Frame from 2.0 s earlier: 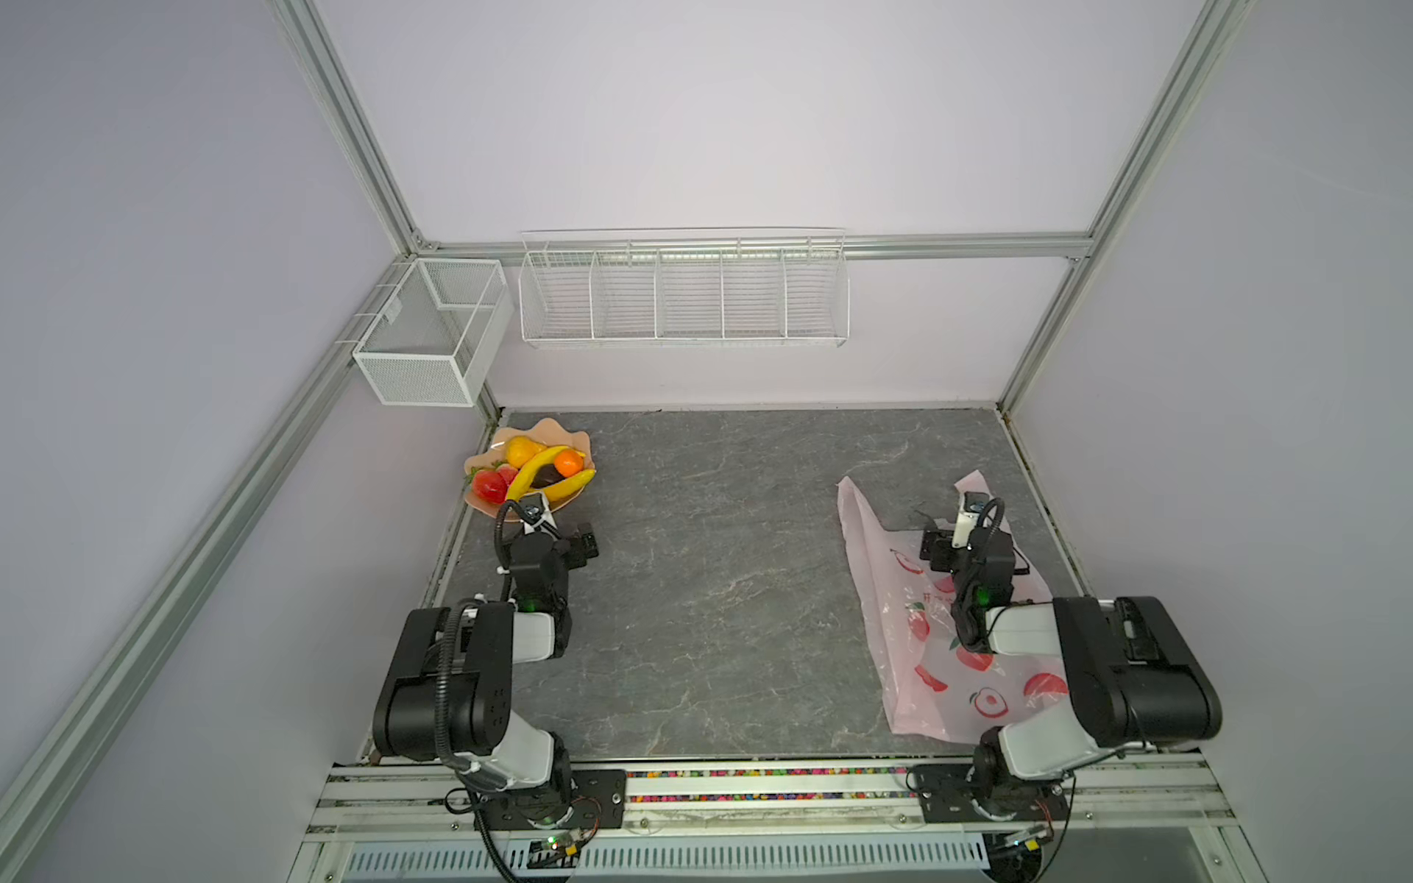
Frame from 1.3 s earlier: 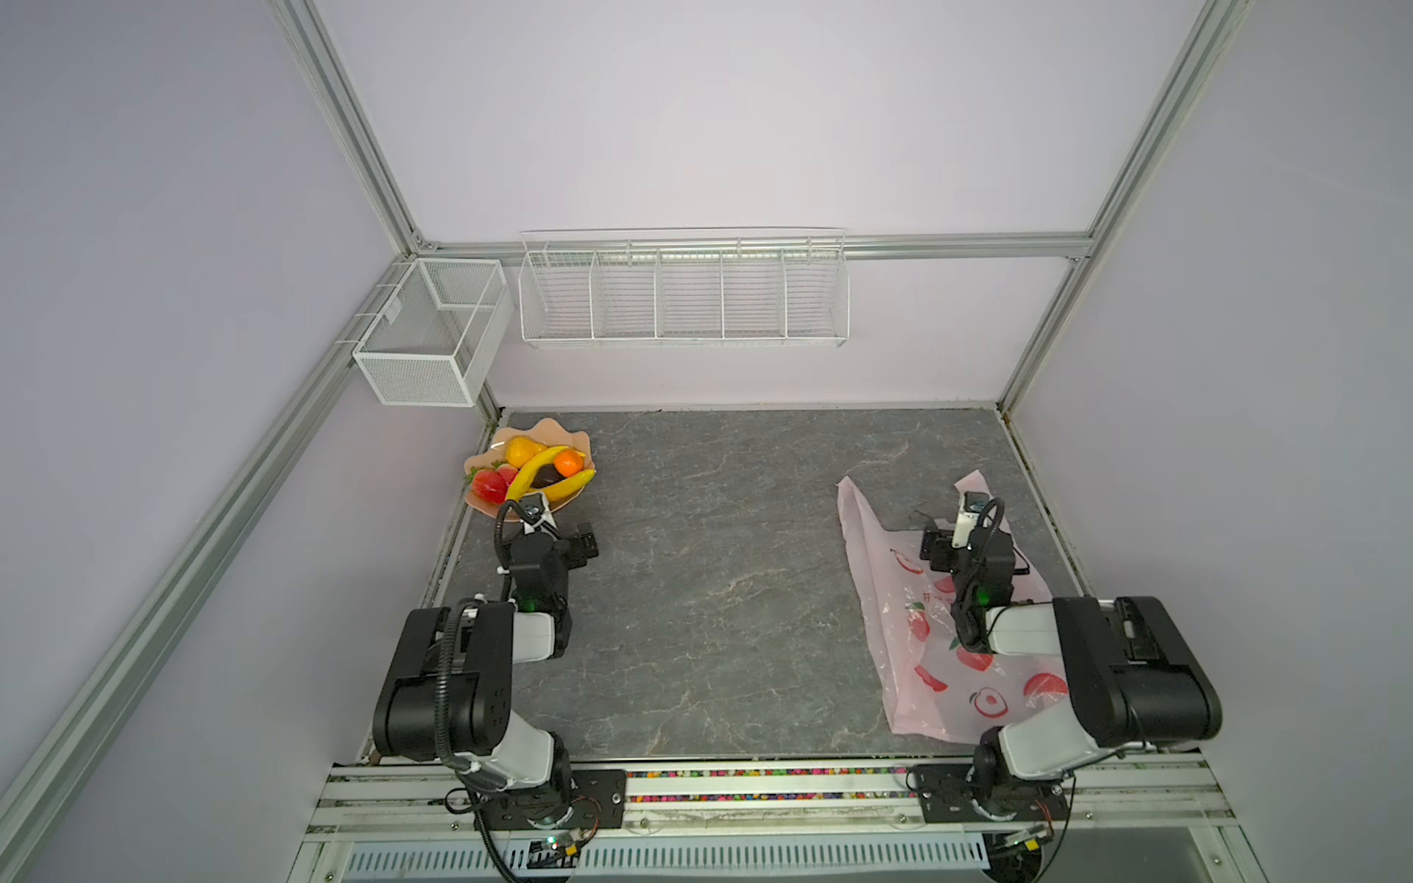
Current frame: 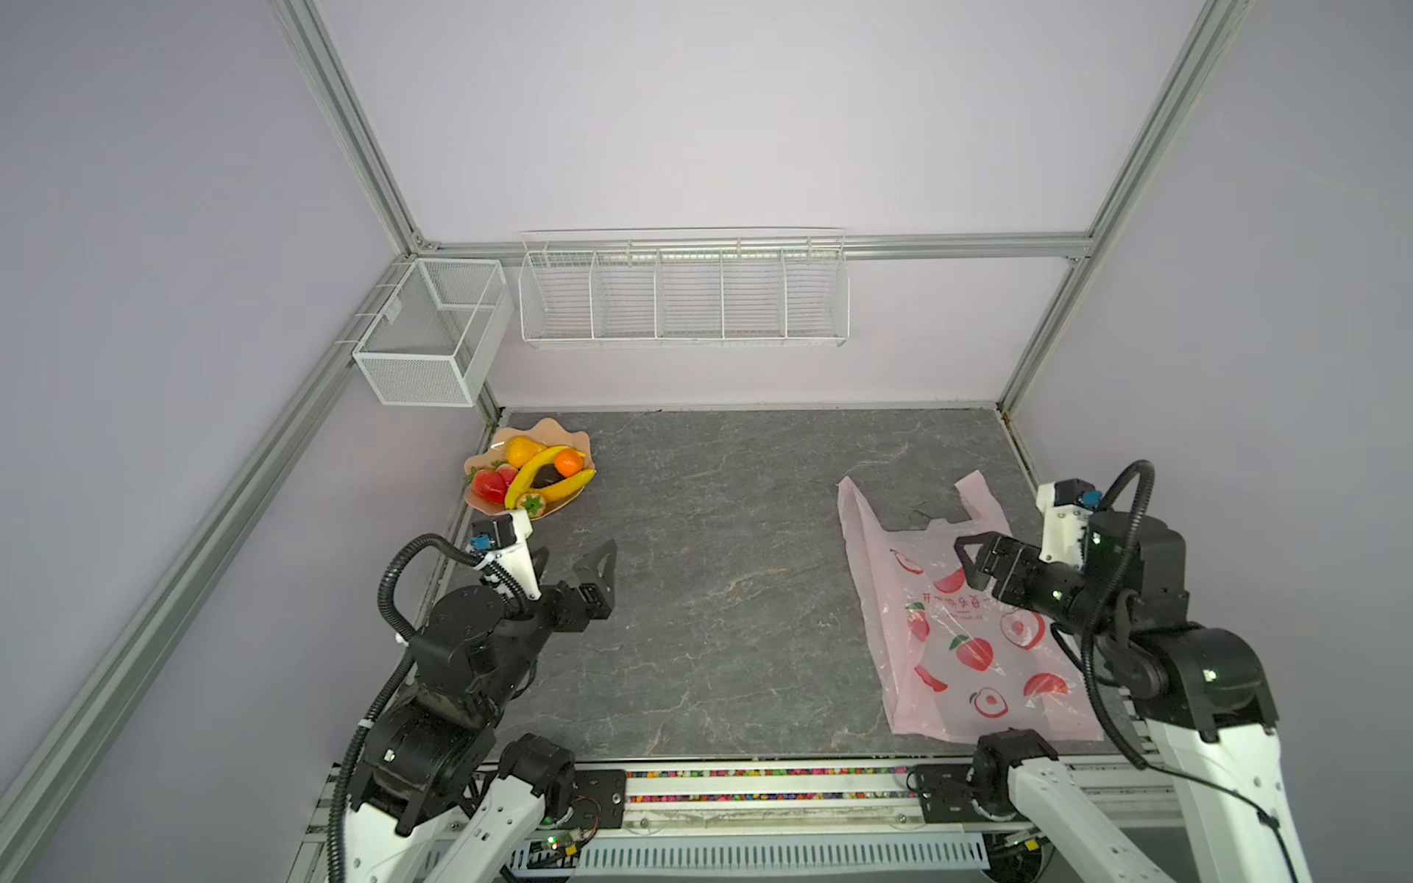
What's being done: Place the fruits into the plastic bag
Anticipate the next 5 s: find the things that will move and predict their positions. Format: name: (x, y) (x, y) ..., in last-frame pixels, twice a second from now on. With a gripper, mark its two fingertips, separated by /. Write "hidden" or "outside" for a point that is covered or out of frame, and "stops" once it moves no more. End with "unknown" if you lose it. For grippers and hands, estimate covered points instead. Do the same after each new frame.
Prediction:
pink plastic bag: (965, 620) (965, 620) (965, 620) (965, 620) (965, 620) (965, 620) (946, 604) (873, 584) (831, 614) (821, 625) (819, 627)
robot's left gripper: (549, 548)/(611, 543) (557, 580)/(617, 578) (550, 608)/(611, 604) (537, 620)/(600, 616) (534, 626)/(596, 620) (536, 625)/(596, 617) (547, 617)/(600, 596) (529, 537)/(578, 495) (551, 481)/(597, 445) (655, 528)/(702, 513) (738, 561)/(780, 554)
robot's right gripper: (956, 542)/(1005, 558) (953, 605)/(1001, 624) (931, 644)/(987, 663) (883, 625)/(936, 621) (865, 602)/(902, 596) (883, 595)/(895, 591) (890, 567)/(891, 567) (798, 559)/(798, 559) (771, 642)/(771, 641) (782, 668)/(781, 668) (782, 668)/(781, 668)

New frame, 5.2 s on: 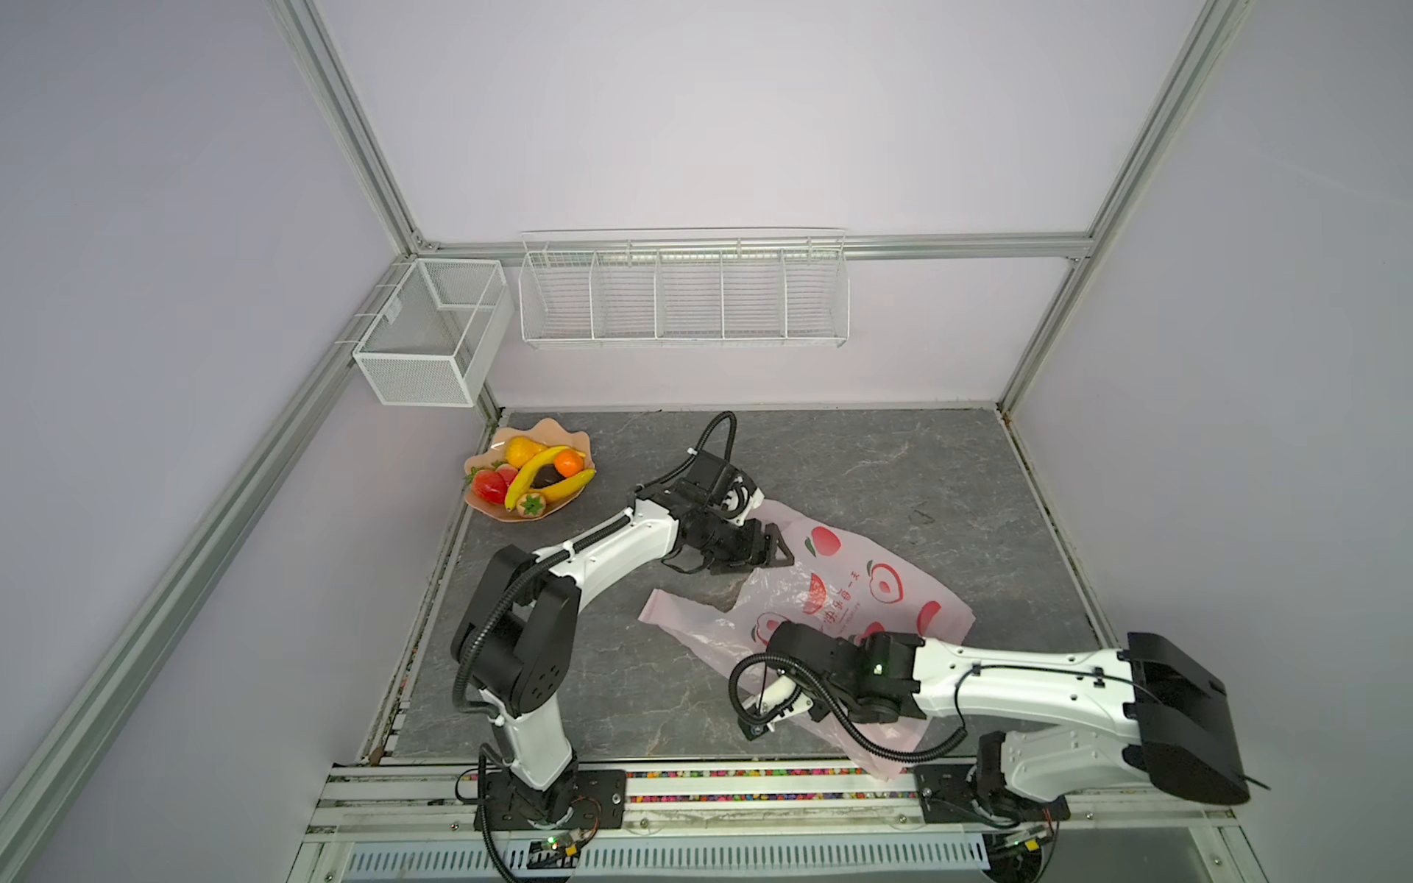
pink plastic bag: (819, 627) (821, 611) (802, 582) (807, 581) (811, 581) (818, 581) (824, 584) stops
robot's left gripper: (755, 568)/(791, 562) (771, 551)/(772, 550) (757, 517)/(757, 516) (774, 511)/(775, 511) (788, 517)/(789, 516) (834, 532)/(834, 531) (807, 537)/(808, 536) (794, 545)/(795, 545) (793, 545)/(793, 544) stops
robot's right gripper: (782, 668)/(781, 668) (785, 657)/(785, 656) (817, 641)/(816, 594) (806, 544)/(860, 520) (767, 566)/(822, 566) (796, 571)/(850, 573) (781, 583)/(834, 583) (756, 587)/(808, 582) (755, 588)/(812, 579) (775, 581)/(819, 574) (802, 572)/(803, 572)

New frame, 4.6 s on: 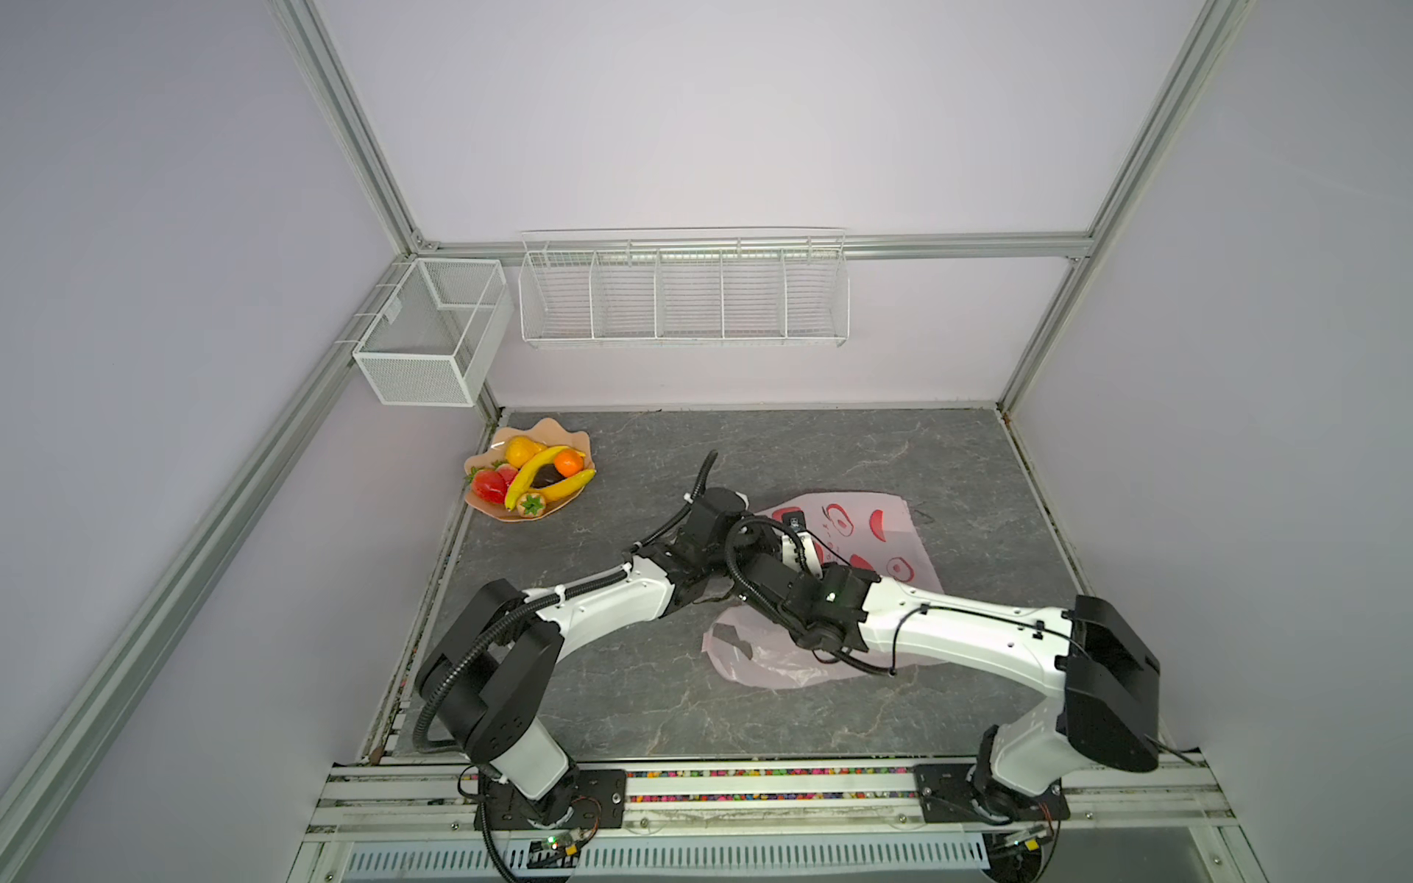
robot's left gripper: (794, 548)/(794, 548) (776, 555)/(799, 530) (718, 507)/(756, 476) (595, 527)/(641, 493) (557, 489)/(605, 472) (557, 493)/(599, 494) (560, 483)/(597, 488) (565, 480)/(594, 485) (569, 478)/(588, 482) (568, 477)/(584, 480) (557, 473)/(590, 479)
robot's right gripper: (783, 577)/(817, 572) (805, 573)/(805, 573) (807, 570)/(808, 570) (803, 558)/(804, 558) (794, 559)/(795, 559) (787, 564)/(788, 564) stops

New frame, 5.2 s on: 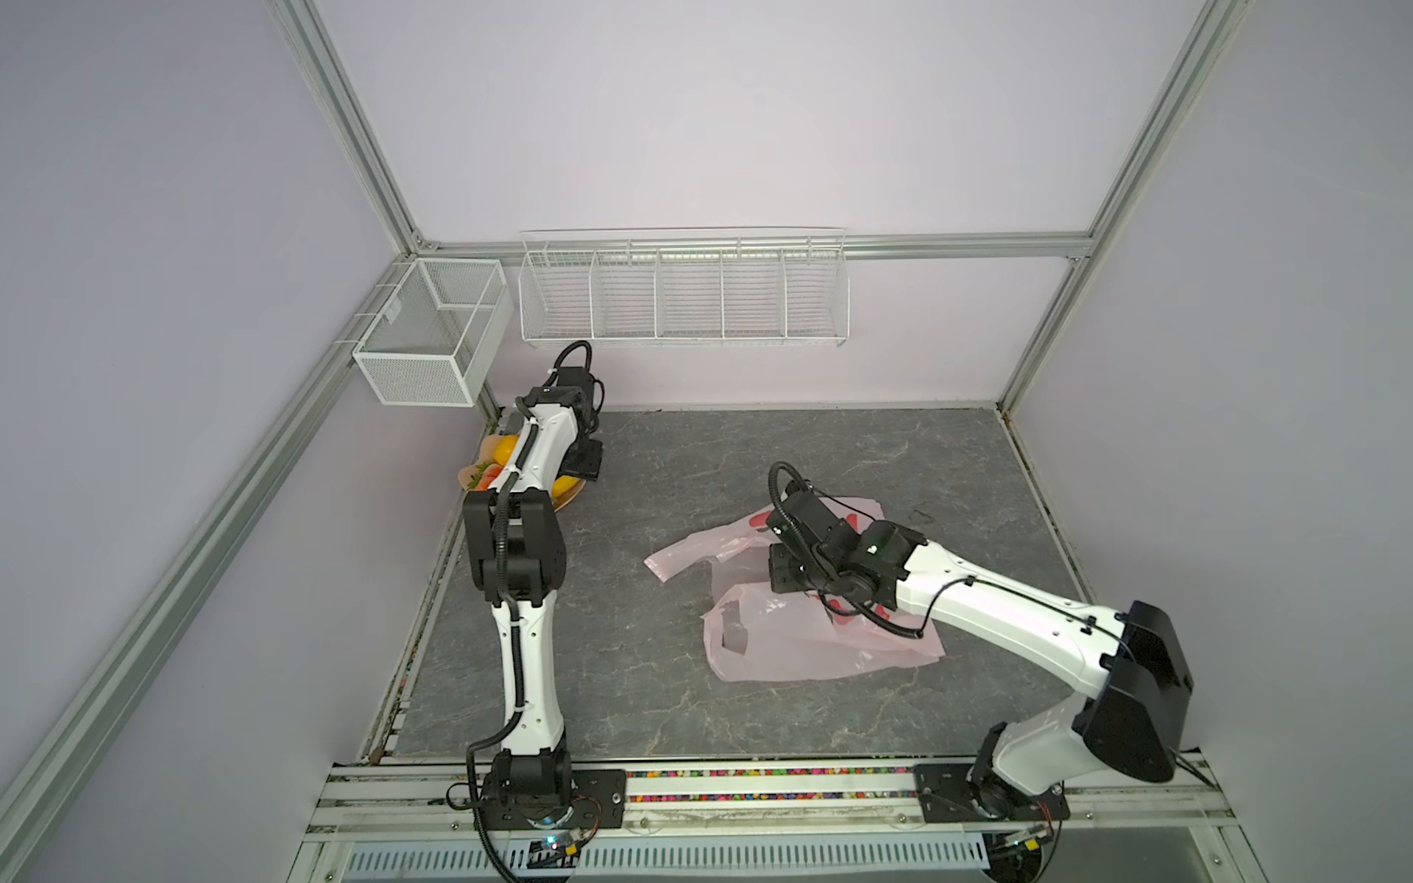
robot's left gripper: (555, 471)/(588, 477) (553, 471)/(585, 475) (557, 474)/(583, 476) (563, 474)/(578, 475) (565, 474)/(575, 475) (551, 474)/(584, 475) (530, 469)/(574, 466) (535, 497)/(577, 484) stops

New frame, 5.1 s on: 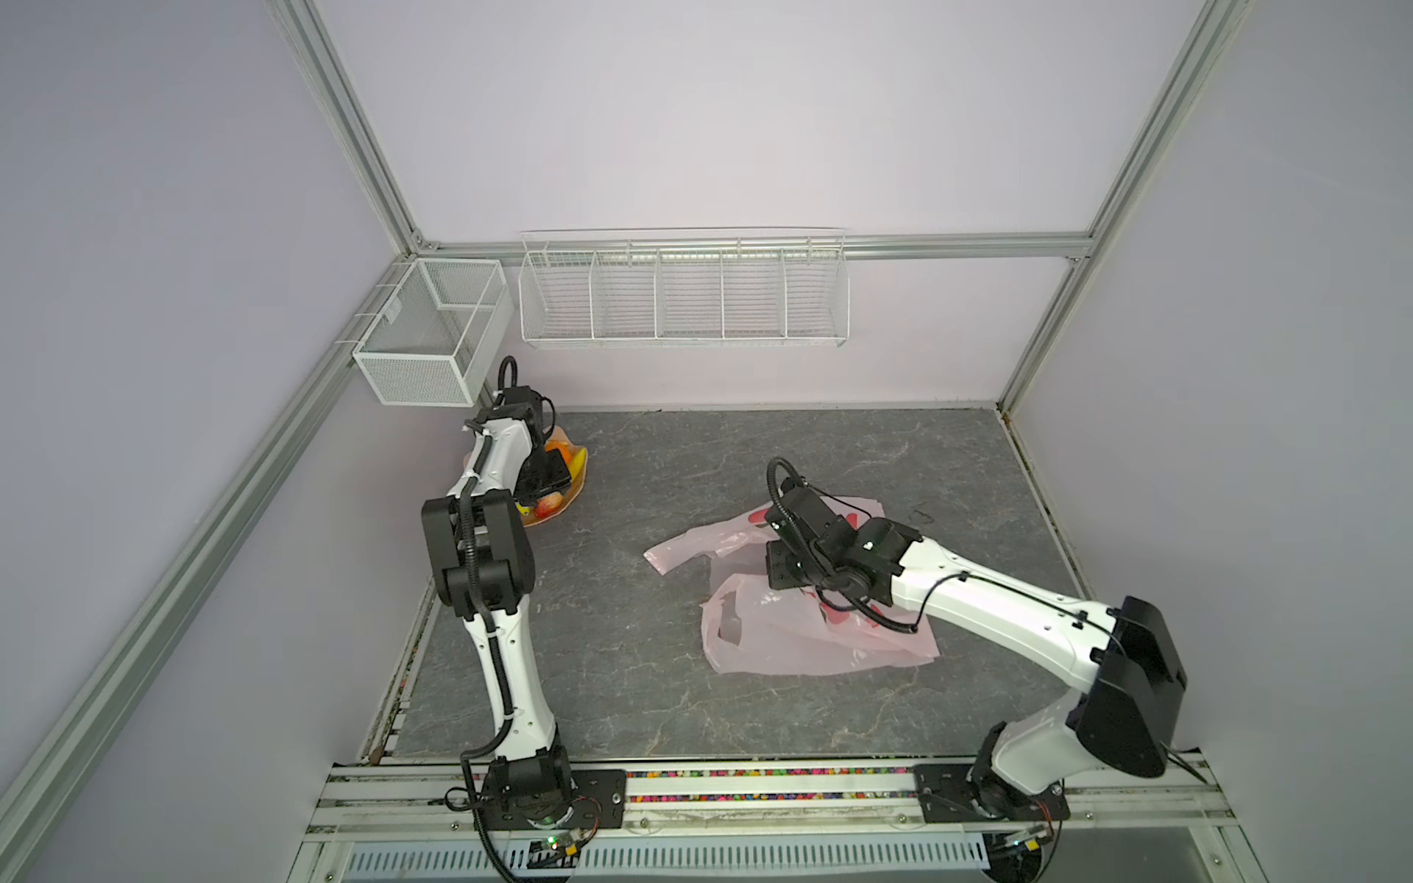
pink plastic bag: (799, 592) (799, 589) (801, 587) (802, 588) (806, 591) (811, 593) (815, 596) (819, 597) (819, 591) (830, 591) (841, 592)
small peach: (548, 501) (545, 490) (578, 472) (669, 519) (689, 554) (709, 588) (729, 620) (744, 636) hidden hidden hidden
robot's left gripper: (540, 502)/(563, 493) (540, 489)/(562, 481) (572, 469)/(595, 462) (661, 521)/(682, 519) (690, 580)/(708, 580) (717, 594)/(732, 593) (734, 625)/(749, 626) (743, 632)/(759, 634) (777, 596)/(793, 597) (813, 589)/(827, 590) (813, 594)/(843, 593)
robot's right gripper: (778, 559)/(779, 559) (779, 558)/(780, 557) (784, 554)/(785, 554) (786, 553)/(786, 553) (784, 554)/(784, 554) (783, 554)/(784, 554) (783, 554)/(784, 554) (783, 551)/(784, 551) (785, 555)/(786, 555) (804, 558)/(805, 558) (814, 555)/(814, 555)

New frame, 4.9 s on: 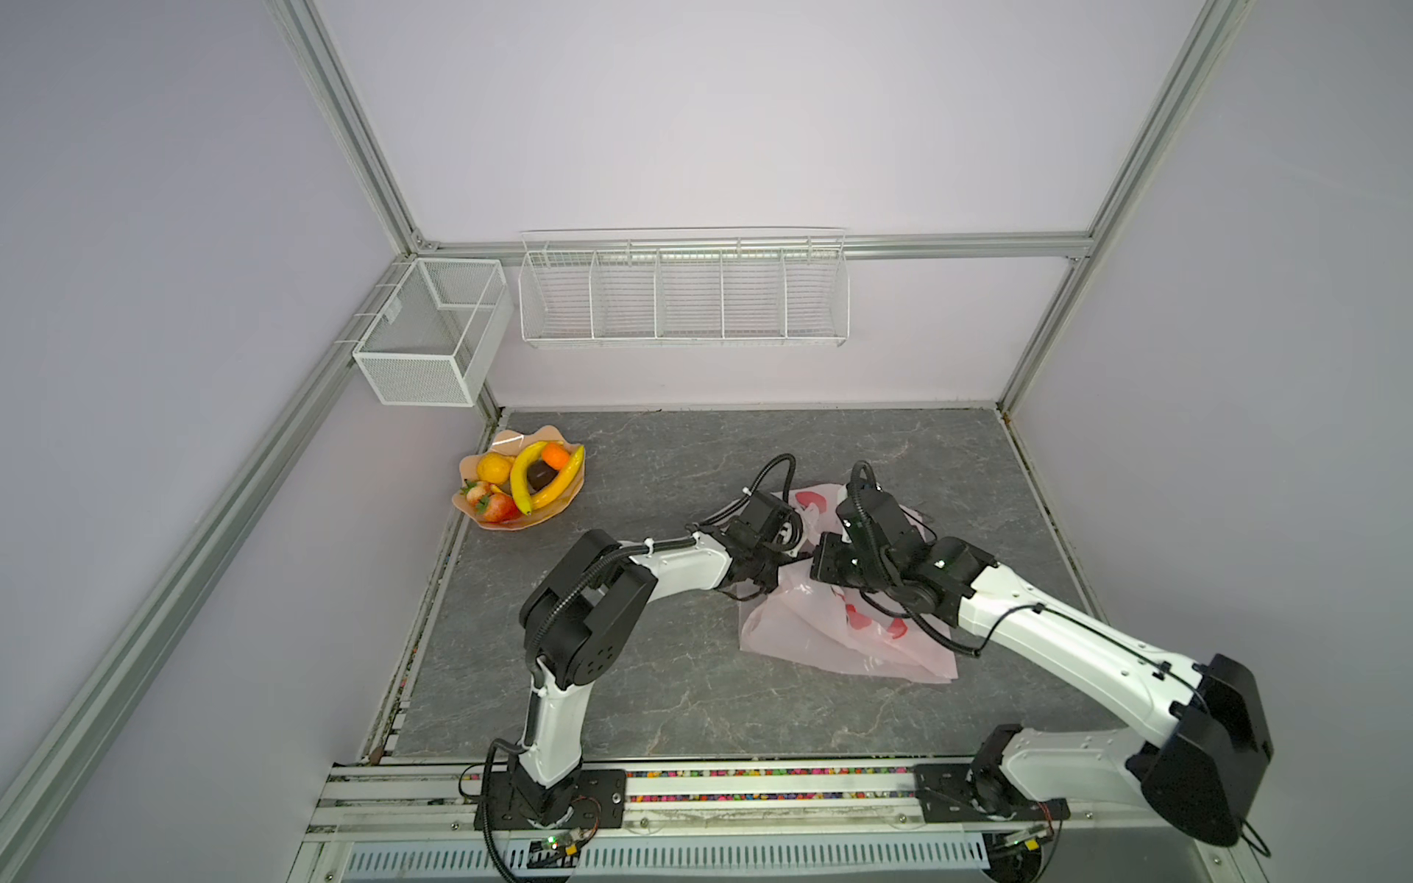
robot's left gripper: (817, 594)/(843, 594) (798, 585)/(836, 584) (790, 587)/(834, 585) (774, 565)/(822, 567) (733, 560)/(786, 566) (660, 539)/(717, 534) (559, 531)/(609, 515) (505, 518)/(544, 506) (509, 520)/(543, 509) (512, 510)/(542, 500) (517, 506)/(543, 496)

